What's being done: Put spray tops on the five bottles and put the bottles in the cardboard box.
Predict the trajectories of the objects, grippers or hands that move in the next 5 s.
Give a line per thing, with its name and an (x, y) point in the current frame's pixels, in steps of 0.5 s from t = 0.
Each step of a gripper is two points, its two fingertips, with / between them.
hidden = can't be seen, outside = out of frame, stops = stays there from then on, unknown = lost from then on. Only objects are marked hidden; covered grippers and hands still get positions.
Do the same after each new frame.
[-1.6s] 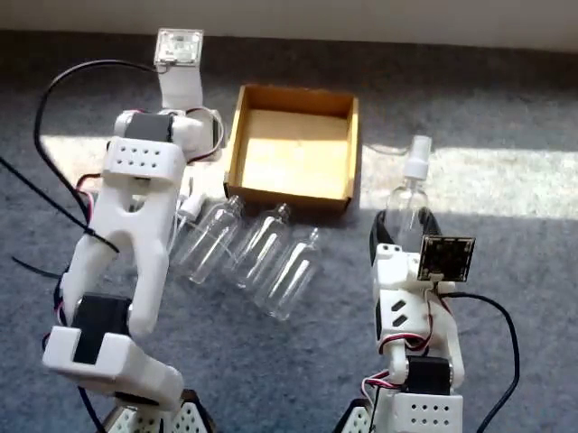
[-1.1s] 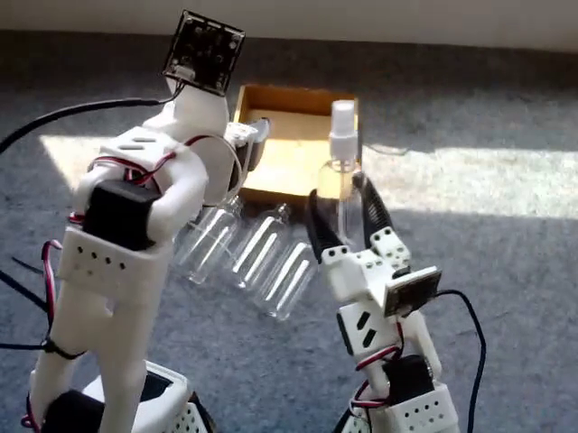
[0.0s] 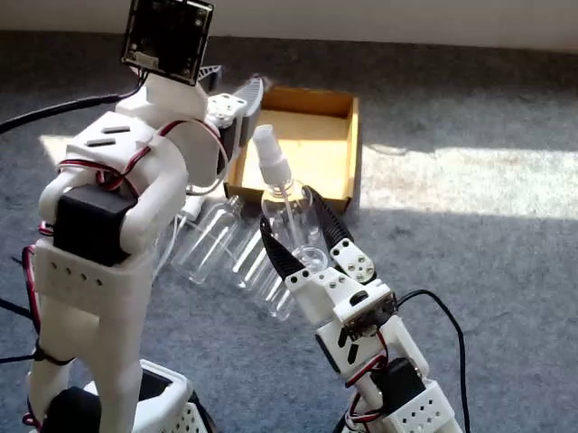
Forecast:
clear bottle with white spray top: (290, 206) (296, 203) (300, 200) (299, 198) (418, 183) (414, 170) (411, 140) (398, 103) (346, 53) (330, 65) (329, 70)
left gripper: (262, 78)/(221, 68) (279, 111)/(242, 97) (290, 128)/(254, 111) (275, 80)/(235, 68) (265, 71)/(227, 60) (251, 108)/(217, 101) (232, 180)/(200, 171) (217, 244)/(184, 231) stops
right gripper: (264, 216)/(306, 186) (270, 216)/(313, 186) (275, 216)/(319, 186) (275, 216)/(319, 186) (377, 170)/(451, 175) (379, 165)/(440, 158) (378, 138)/(438, 131) (368, 102)/(426, 98) (322, 49)/(368, 44) (309, 62)/(349, 54) (309, 67)/(348, 59)

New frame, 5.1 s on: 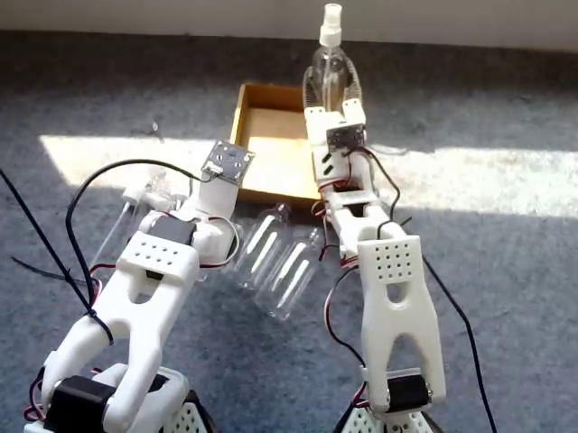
clear bottle with white spray top: (330, 69) (336, 62) (342, 54) (351, 68) (364, 116) (382, 157) (426, 164) (456, 155) (457, 162) (450, 175) (445, 168)
left gripper: (218, 246)/(184, 234) (218, 246)/(184, 234) (218, 246)/(184, 234) (228, 238)/(194, 226) (253, 218)/(218, 206) (262, 211)/(226, 200) (228, 237)/(189, 230) (223, 235)/(183, 229) stops
right gripper: (310, 67)/(349, 59) (315, 59)/(355, 50) (319, 51)/(360, 41) (327, 66)/(370, 56) (337, 117)/(385, 106) (354, 161)/(404, 151) (398, 160)/(447, 158) (432, 147)/(478, 149) (435, 155)/(477, 158) (428, 171)/(470, 174) (424, 164)/(466, 166)

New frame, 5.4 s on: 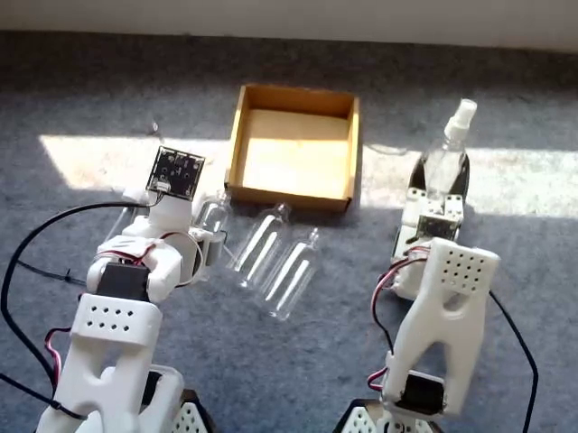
clear bottle with white spray top: (446, 158) (442, 162) (426, 144) (297, 183) (268, 219) (275, 231) (283, 237) (306, 231) (362, 173) (348, 89) (331, 50)
left gripper: (223, 235)/(183, 229) (223, 235)/(183, 229) (222, 197)/(182, 191) (221, 144)/(178, 141) (258, 142)/(219, 136) (276, 153)/(236, 145) (286, 165)/(245, 155) (271, 161)/(224, 150) (224, 181)/(174, 173) (206, 226)/(164, 220) (195, 236)/(154, 231)
right gripper: (424, 154)/(466, 154) (421, 159)/(462, 159) (402, 138)/(444, 140) (273, 193)/(314, 169) (244, 231)/(289, 202) (248, 235)/(296, 209) (252, 232)/(302, 209) (272, 220)/(325, 203) (329, 164)/(383, 156) (323, 89)/(370, 82) (315, 50)/(354, 44)

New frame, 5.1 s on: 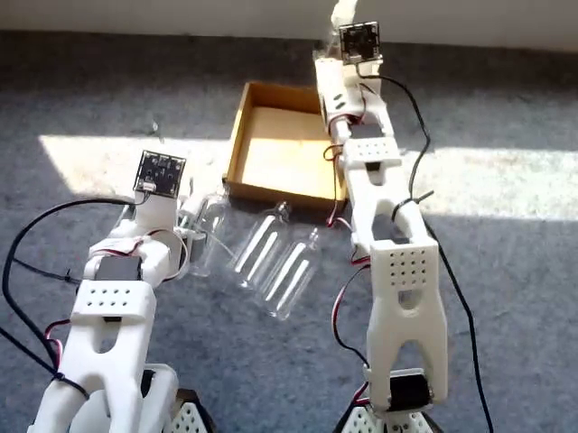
clear bottle with white spray top: (332, 50) (336, 69) (337, 85) (335, 90) (334, 93) (338, 93) (340, 93) (341, 99) (342, 104) stops
right gripper: (317, 49)/(356, 42) (320, 71)/(358, 64) (320, 88)/(358, 80) (318, 91)/(356, 84) (317, 91)/(355, 85) (318, 91)/(359, 81) (319, 90)/(359, 79) (319, 87)/(366, 77) (320, 83)/(372, 76) (321, 82)/(374, 76) (321, 82)/(379, 77)

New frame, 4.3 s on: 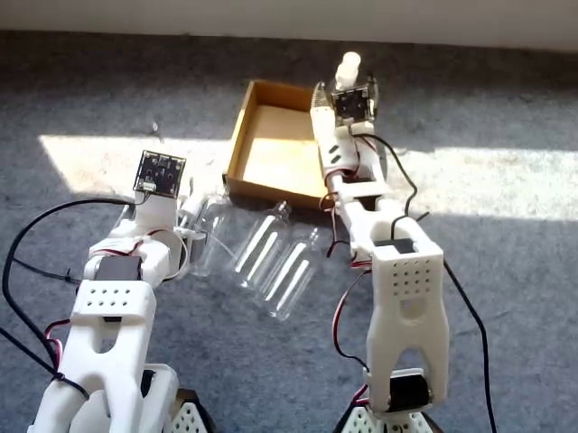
right gripper: (321, 82)/(372, 76) (321, 82)/(377, 76) (321, 81)/(382, 77) (322, 75)/(387, 71) (325, 43)/(393, 41) (327, 17)/(398, 16) outside (258, 176)/(334, 147) (283, 212)/(341, 208) (298, 241)/(349, 248) (292, 255)/(340, 261)

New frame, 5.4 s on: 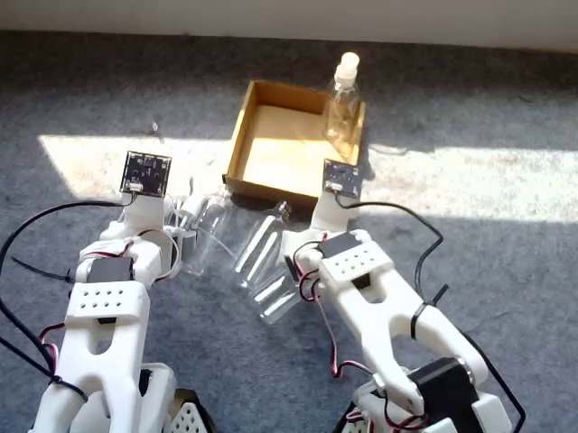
clear plastic bottle: (293, 285) (301, 295) (306, 303) (312, 292) (339, 246) (341, 242) (341, 240) (346, 267) hidden hidden hidden
left gripper: (188, 235)/(147, 229) (188, 235)/(147, 229) (188, 235)/(147, 229) (188, 235)/(147, 229) (188, 235)/(147, 229) (173, 205)/(130, 200) (169, 196)/(126, 191) (149, 173)/(108, 173) (166, 181)/(130, 174) (184, 188)/(152, 175) (185, 195)/(159, 179)
right gripper: (290, 269)/(332, 275) (294, 274)/(334, 285) (294, 282)/(330, 296) (307, 267)/(337, 278) (322, 222)/(357, 222) (315, 216)/(354, 206) (312, 210)/(350, 198) (318, 243)/(355, 230) (314, 255)/(350, 240) (310, 267)/(346, 250) (308, 272)/(344, 254)

